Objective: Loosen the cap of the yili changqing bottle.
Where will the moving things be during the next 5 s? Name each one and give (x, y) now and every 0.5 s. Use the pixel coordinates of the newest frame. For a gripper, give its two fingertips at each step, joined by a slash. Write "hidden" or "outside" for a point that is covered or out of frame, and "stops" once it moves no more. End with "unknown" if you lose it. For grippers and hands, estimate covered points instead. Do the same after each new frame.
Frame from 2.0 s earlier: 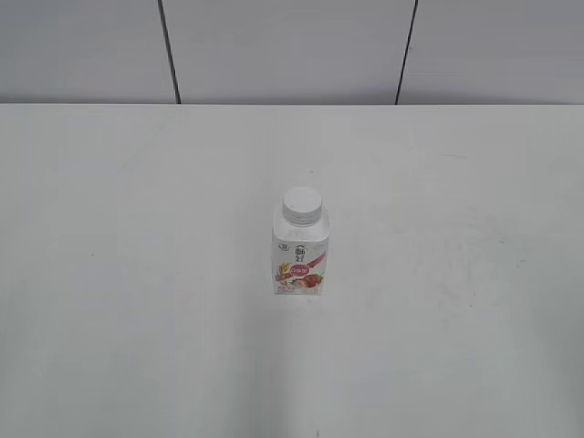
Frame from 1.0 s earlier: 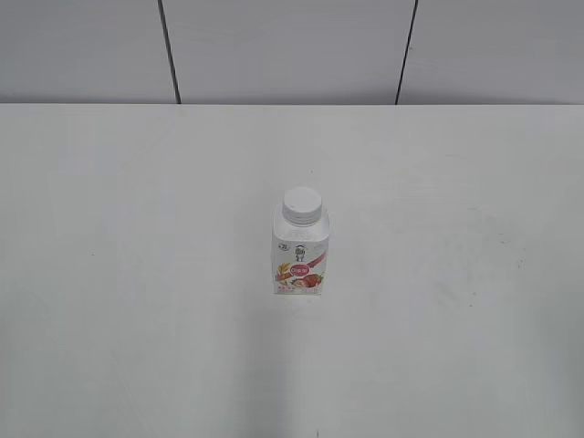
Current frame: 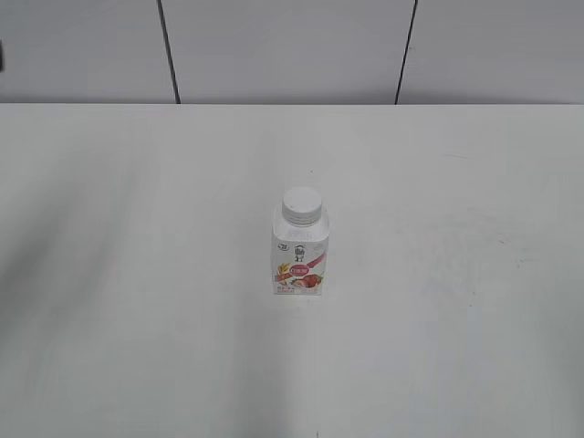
robot's left gripper: outside (96, 105)/(133, 121) (168, 189)/(180, 219) (229, 222)/(232, 265) (275, 230)/(277, 271) (313, 239)/(316, 280) (321, 240)/(325, 276) (321, 242)/(325, 273) stops

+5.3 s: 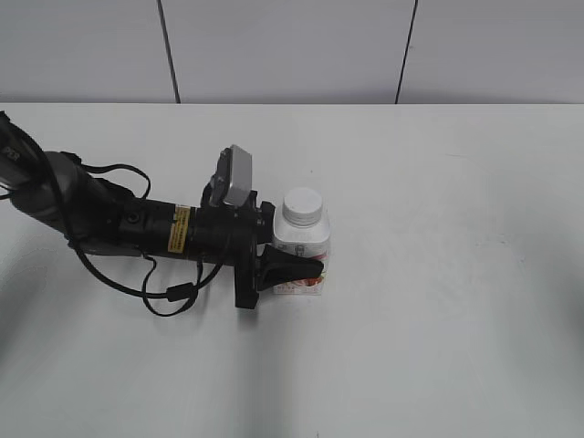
robot's left gripper: (321, 244)/(324, 269) (320, 240)/(324, 264) (320, 239)/(324, 263) stops
robot's right gripper: outside (485, 146)/(539, 165) (325, 137)/(376, 154) (282, 166)/(329, 181) (281, 182)/(327, 195) (281, 188)/(327, 200) (275, 195)/(320, 206) (281, 197)/(317, 205) (282, 200)/(317, 201) (290, 209)/(311, 193) (300, 212)/(303, 188)

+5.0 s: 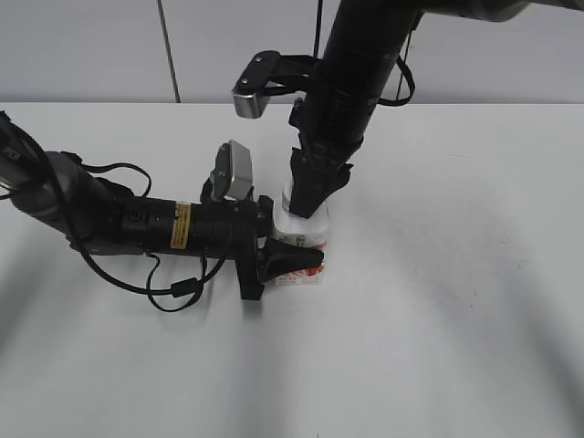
white bottle cap: (302, 193) (302, 193) (303, 167) (383, 154) (463, 141) (503, 190) (543, 239) (538, 254) stops
robot's left gripper: (318, 236)/(323, 259) (318, 236)/(323, 259) (318, 236)/(323, 259) (318, 236)/(323, 259) (318, 236)/(323, 259) (318, 236)/(323, 259) (318, 236)/(323, 259) (318, 236)/(323, 259) (318, 236)/(323, 259) (317, 232)/(323, 268) (309, 191)/(312, 232)
robot's right gripper: (300, 212)/(303, 188) (307, 211)/(300, 186) (307, 188)/(301, 161) (328, 153)/(340, 130) (435, 149)/(459, 142) (487, 199)/(512, 204) (525, 240)/(552, 244) (522, 254)/(549, 257) (516, 234)/(554, 241) (529, 166)/(566, 174) (543, 138)/(581, 147)

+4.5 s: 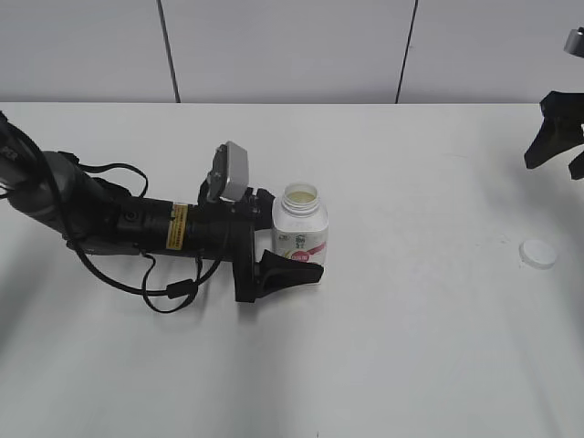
robot's left gripper: (317, 232)/(323, 269) (309, 191)/(311, 231) (220, 98)/(241, 130) (47, 49)/(99, 62) (41, 107)/(95, 112) outside/(16, 170) outside outside stops
robot's right gripper: (529, 164)/(567, 173) (543, 137)/(582, 146) (560, 95)/outside (566, 70)/outside (567, 64)/outside outside outside outside stops

